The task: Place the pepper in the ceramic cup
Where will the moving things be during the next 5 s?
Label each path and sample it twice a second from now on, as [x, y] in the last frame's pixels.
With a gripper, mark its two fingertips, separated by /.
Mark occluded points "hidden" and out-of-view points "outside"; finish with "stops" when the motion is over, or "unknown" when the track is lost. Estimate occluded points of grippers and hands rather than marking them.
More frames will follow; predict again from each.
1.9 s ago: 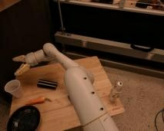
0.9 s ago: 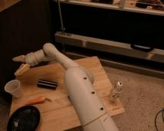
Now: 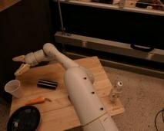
robot's right gripper: [13, 74]/[11, 60] [12, 74]/[11, 60] [13, 76]/[13, 62] [21, 77]/[23, 61] [31, 79]/[30, 61] [36, 82]/[34, 65] [45, 90]/[43, 72] [44, 93]/[41, 77] [43, 95]/[40, 80] [43, 95]/[40, 80] [42, 98]/[37, 82]

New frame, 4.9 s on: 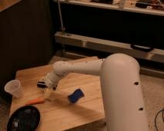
orange carrot-shaped pepper: [37, 101] [37, 101] [37, 101] [37, 101] [37, 101] [38, 102] [39, 103] [37, 94] [34, 81] [30, 77] [26, 76]
robot's right gripper: [42, 97]/[38, 81] [42, 101]/[37, 85] [40, 108]/[35, 93] [41, 110]/[37, 95] [40, 106]/[38, 100] [40, 103]/[39, 102] [40, 102]/[40, 101] [39, 94]/[39, 92] [38, 80]/[38, 79] [31, 74]/[30, 73] [27, 75]/[27, 74]

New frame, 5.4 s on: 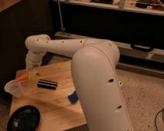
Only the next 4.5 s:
orange carrot-shaped pepper: [25, 76] [24, 77] [24, 77] [21, 78] [18, 80] [17, 81] [16, 81] [16, 82] stops
robot's right gripper: [27, 75]/[26, 74] [27, 75]/[26, 74] [25, 74]/[25, 73] [23, 75]/[22, 74] [20, 77]/[19, 76] [18, 78]/[17, 77] [18, 78]/[17, 77] [18, 78]/[17, 77] [18, 79]/[16, 77] [20, 83]/[13, 74]

